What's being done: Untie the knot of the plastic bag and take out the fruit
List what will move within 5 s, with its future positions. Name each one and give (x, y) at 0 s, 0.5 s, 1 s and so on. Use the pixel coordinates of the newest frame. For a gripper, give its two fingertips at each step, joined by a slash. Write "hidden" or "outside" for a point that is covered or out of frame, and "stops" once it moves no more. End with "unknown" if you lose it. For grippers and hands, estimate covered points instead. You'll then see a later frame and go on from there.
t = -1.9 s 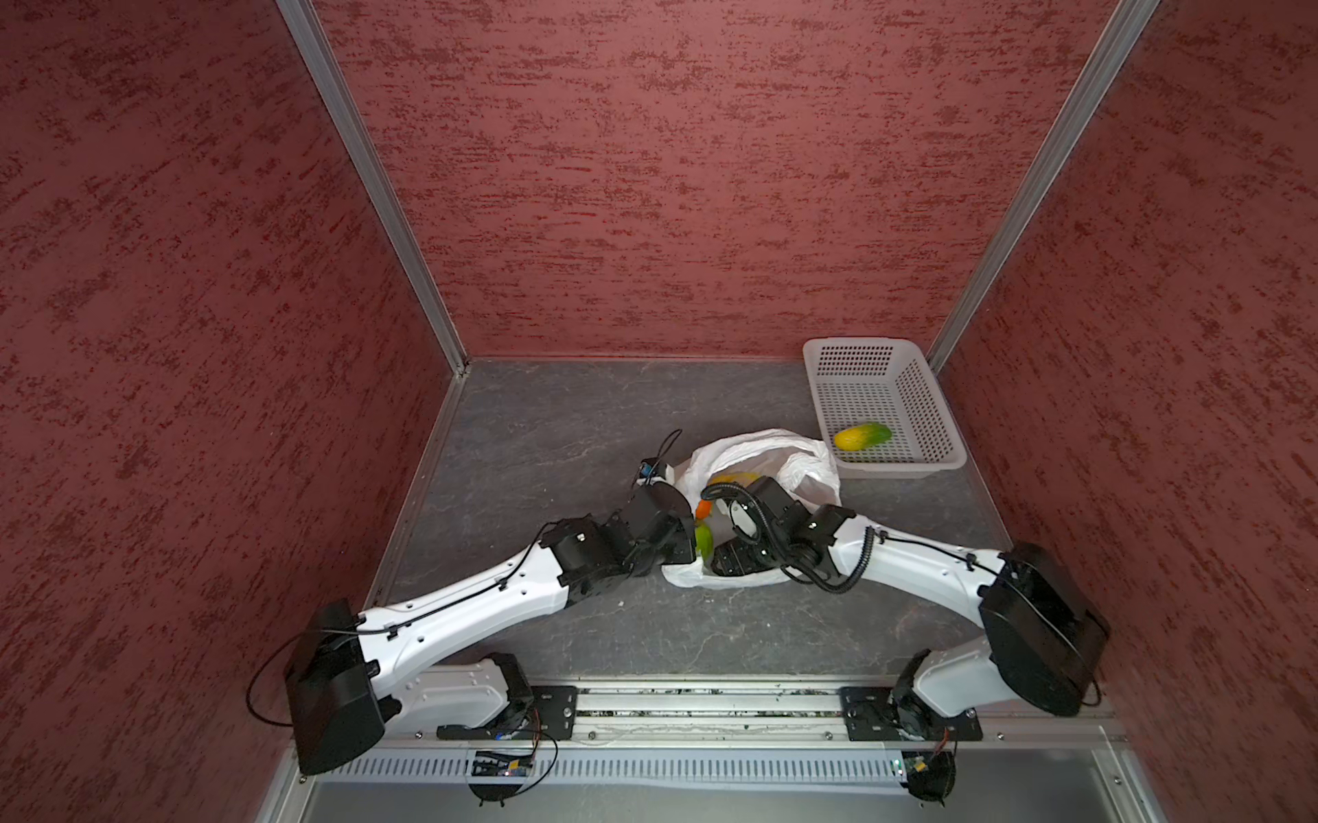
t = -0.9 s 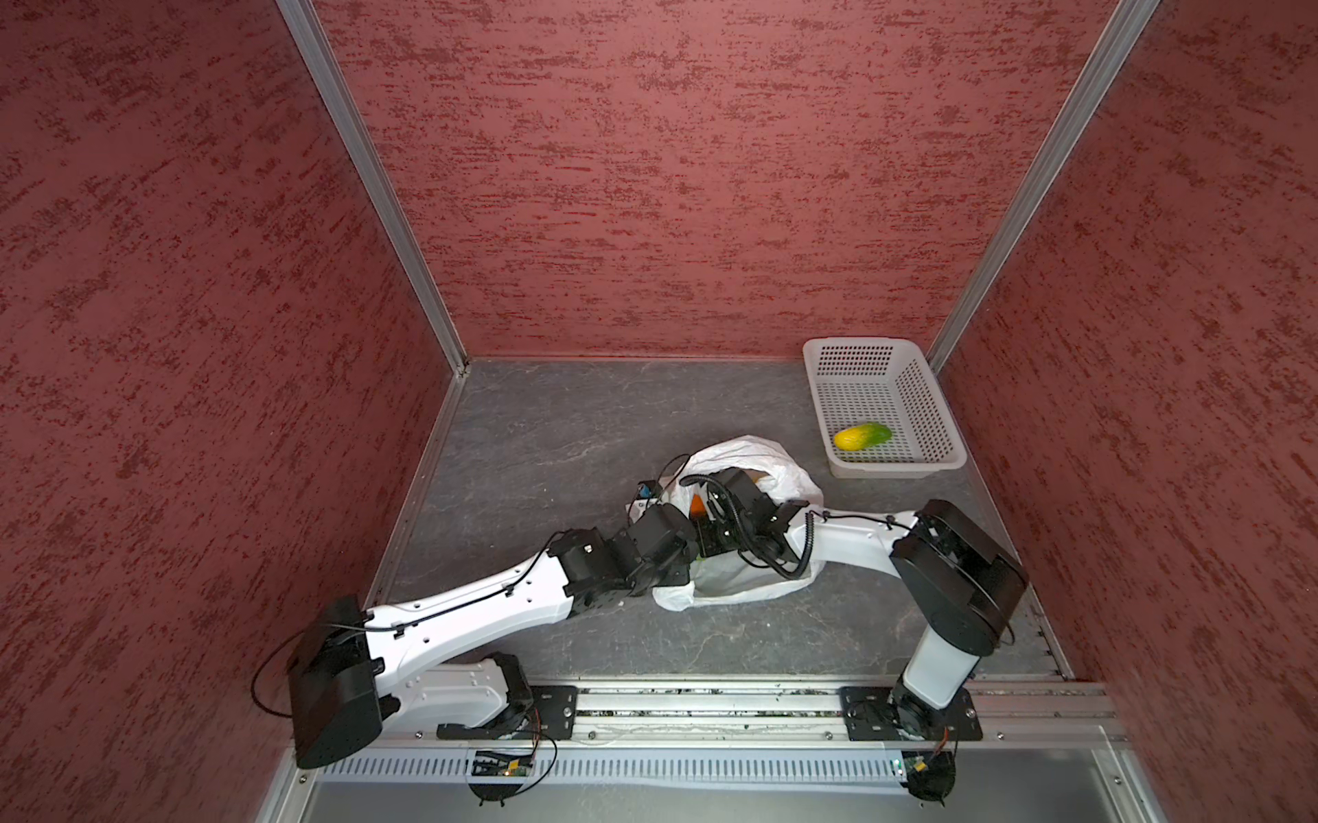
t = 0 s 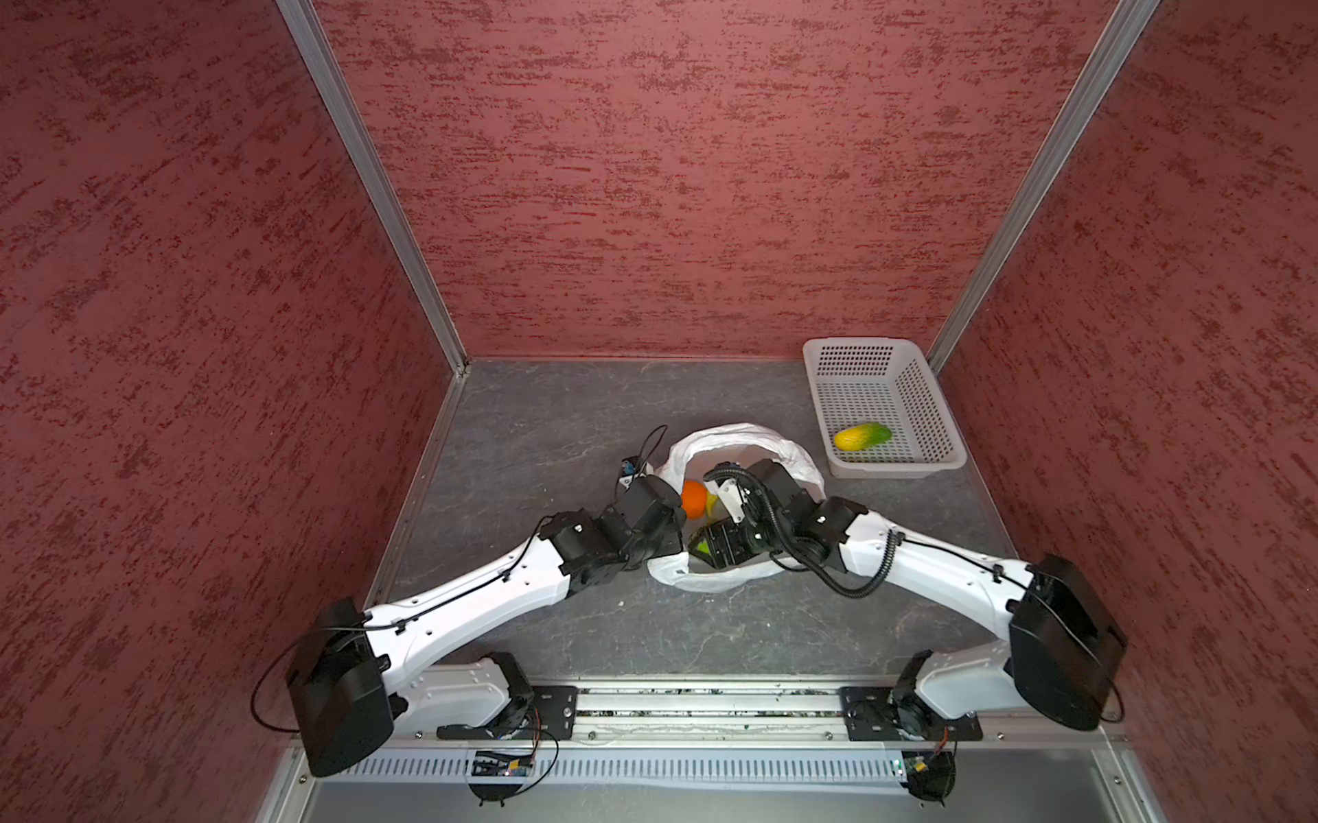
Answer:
bumpy green fruit: (708, 543) (719, 490) (805, 399) (853, 429) (866, 447) (863, 447) hidden (865, 444) stops
robot's left gripper: (670, 527)/(671, 527) (674, 531)/(675, 530) (676, 533)/(677, 533) (675, 537)/(676, 537) (673, 537)/(674, 537) (673, 537)/(674, 537) (673, 537)/(674, 536) (671, 530)/(672, 530) (677, 521)/(678, 521) (695, 525)/(696, 525) (703, 541)/(704, 541)
robot's right gripper: (690, 550)/(720, 536) (697, 497)/(728, 480) (784, 397)/(821, 395) (848, 401)/(882, 414) (858, 414)/(897, 432) (859, 390)/(902, 408) (754, 405)/(795, 403) (697, 489)/(733, 469) (706, 555)/(741, 529) (688, 547)/(727, 529) (709, 501)/(752, 499)

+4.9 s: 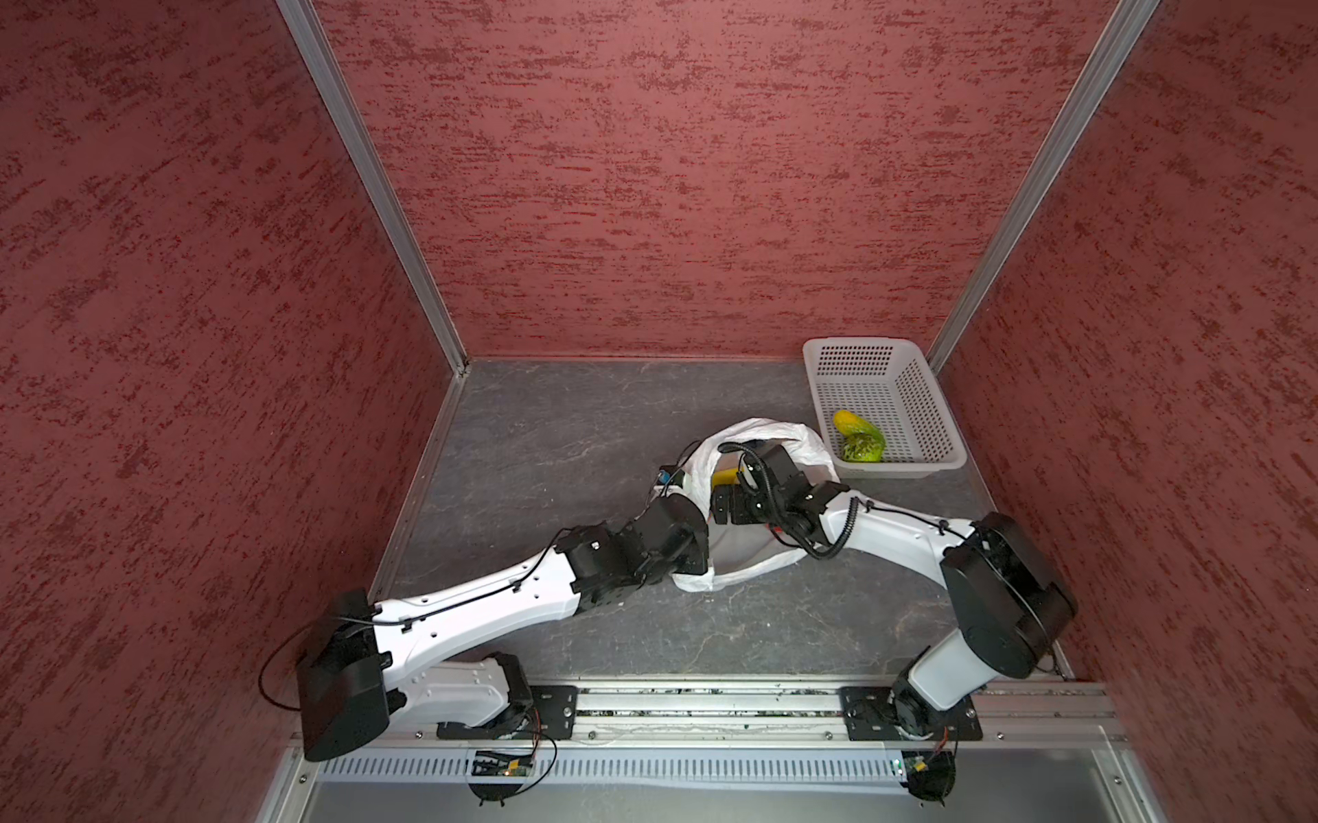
orange: hidden hidden (708, 490) (708, 490) (714, 500) (716, 500) (741, 442) (819, 413) (892, 411) stops
robot's right gripper: (709, 503)/(752, 500) (693, 498)/(733, 497) (680, 517)/(713, 515) (685, 505)/(704, 504) (694, 505)/(712, 502) (709, 514)/(728, 509) (728, 449)/(748, 446) (822, 392)/(842, 398) (882, 405)/(901, 414) (885, 401)/(915, 416) (874, 386)/(910, 404)

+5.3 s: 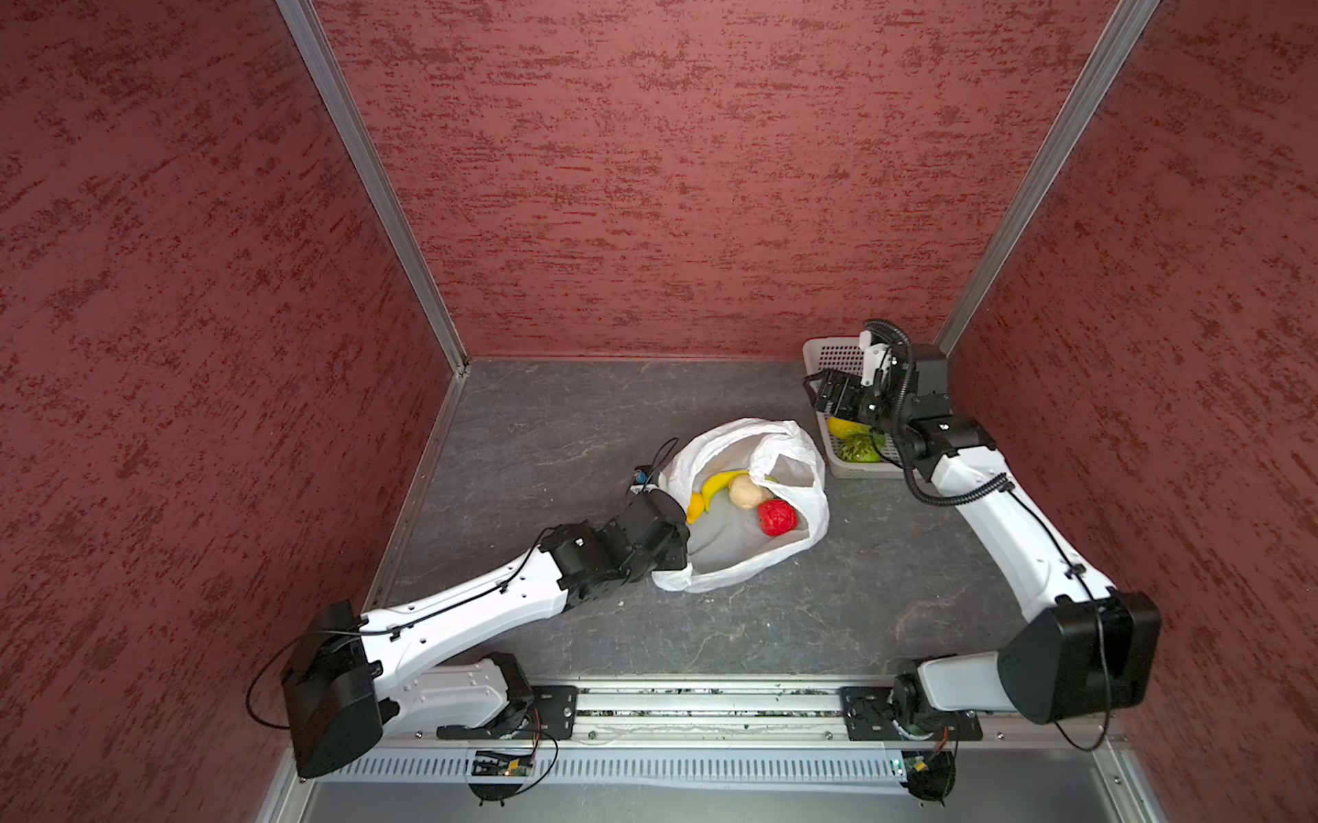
yellow lemon: (694, 506) (694, 506) (693, 506) hidden hidden hidden hidden hidden hidden (710, 501) (737, 453)
robot's right gripper: (807, 381)/(847, 389) (715, 447)/(752, 433) (705, 526)/(742, 506) (704, 564)/(739, 540) (679, 534)/(720, 524) (661, 510)/(702, 508) (664, 502)/(692, 500) (672, 499)/(694, 496) (689, 523)/(710, 516) (693, 508)/(714, 501) (710, 442)/(732, 440)

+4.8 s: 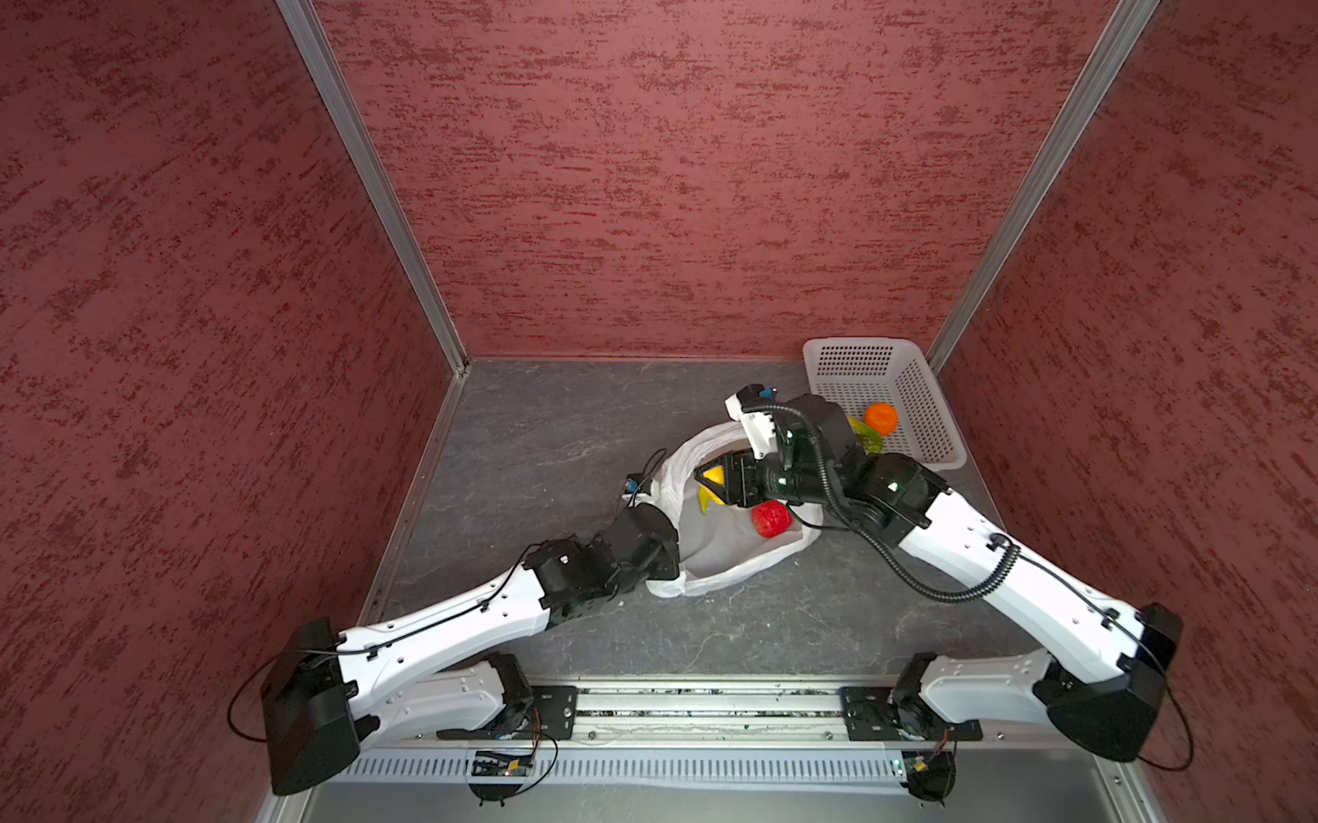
white plastic bag: (733, 508) (725, 525) (715, 535) (711, 539) (711, 538) (710, 537) (708, 537) (707, 537) (707, 539) (702, 545) (695, 547)
yellow lemon: (713, 477) (774, 418) (841, 422) hidden hidden hidden hidden (910, 440) stops
red fruit: (770, 518) (766, 533) (762, 546) (760, 551) (760, 551) (760, 551) hidden hidden hidden hidden hidden
robot's left gripper: (673, 541)/(674, 541) (656, 556)/(657, 556) (635, 564)/(636, 565) stops
robot's right gripper: (696, 474)/(718, 468) (765, 406)/(788, 410) (846, 395)/(867, 407) (889, 398)/(917, 416) (883, 392)/(918, 414) (796, 390)/(836, 402) (681, 471)/(722, 463) (659, 548)/(701, 530) (666, 599)/(704, 576) (643, 584)/(687, 566) (626, 545)/(669, 538)

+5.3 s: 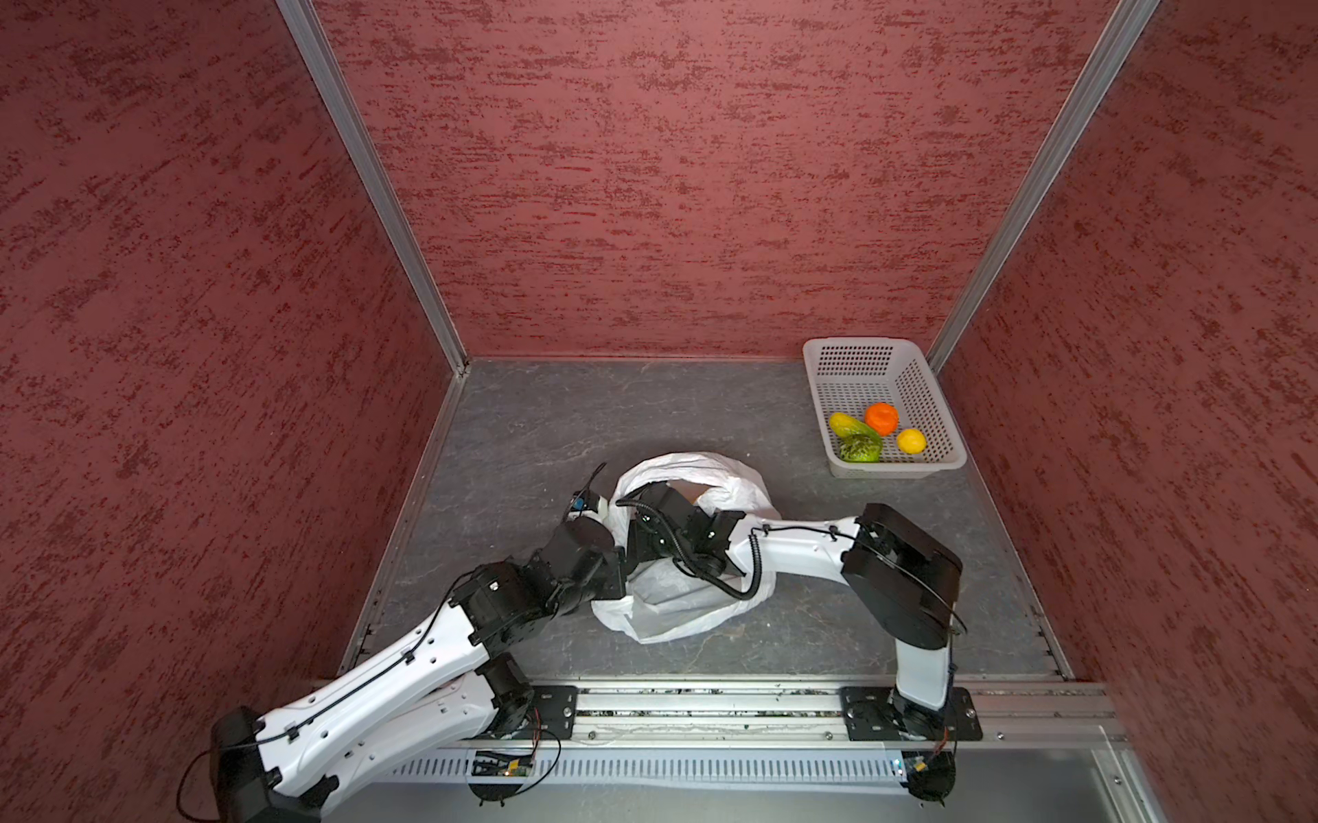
white plastic bag: (690, 547) (688, 546) (689, 544) (693, 542) (699, 536) (705, 535) (711, 535) stops
dark avocado: hidden (640, 541) (649, 536) (659, 543) (669, 553) (715, 508) (770, 448) (848, 416) (855, 397) (846, 391) (838, 388)
robot's left gripper: (622, 561)/(624, 561) (620, 560)/(621, 560) (628, 556)/(629, 556) (631, 550)/(632, 550) (631, 542)/(632, 542) (635, 532)/(636, 532) (648, 541)/(650, 541) (658, 546)/(659, 546) (662, 547)/(663, 547) stops
robot's right gripper: (612, 538)/(654, 531) (627, 544)/(654, 539) (633, 539)/(658, 534) (644, 549)/(669, 541) (657, 561)/(683, 552) (656, 565)/(682, 555) (728, 453)/(754, 454) (844, 406)/(868, 418) (848, 391)/(869, 403) (841, 380)/(874, 399) (808, 376)/(850, 394)

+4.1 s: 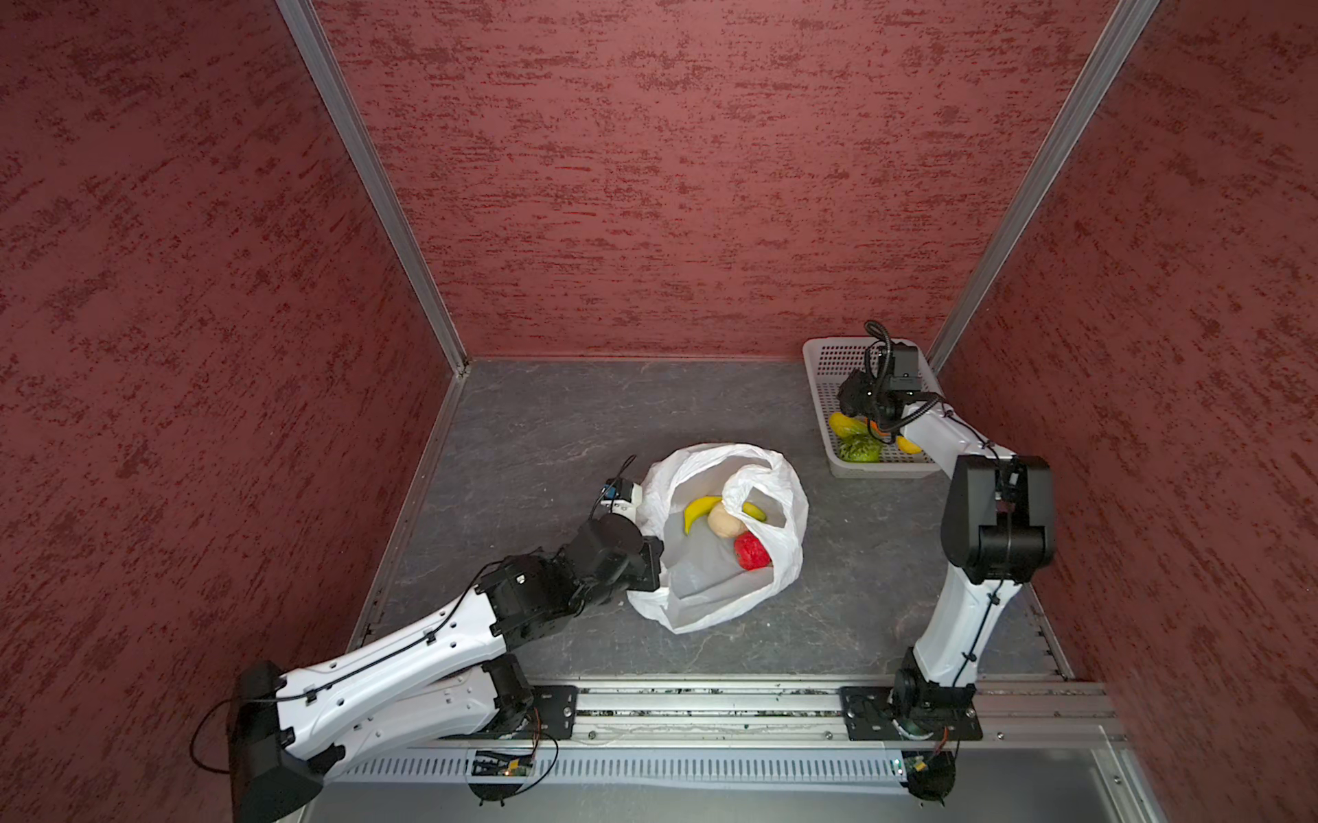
round beige fruit: (725, 521) (725, 521) (725, 522) (725, 523) hidden hidden hidden hidden hidden hidden (698, 547)
robot's left gripper: (661, 546)/(662, 546) (666, 540)/(667, 540) (669, 544)/(670, 544) (670, 547)/(671, 548) (667, 544)/(668, 544) (668, 543)/(669, 543) (680, 547)/(681, 547) (695, 568)/(696, 569) (696, 563)/(697, 564) (692, 559)/(693, 559) (689, 552)/(690, 552)
robot's right gripper: (845, 385)/(870, 400) (840, 378)/(873, 397) (789, 385)/(833, 400) (698, 476)/(742, 467) (675, 524)/(722, 504) (685, 562)/(732, 550) (697, 558)/(745, 554) (709, 519)/(755, 527) (708, 515)/(742, 521) (708, 520)/(735, 523) (689, 548)/(717, 546)

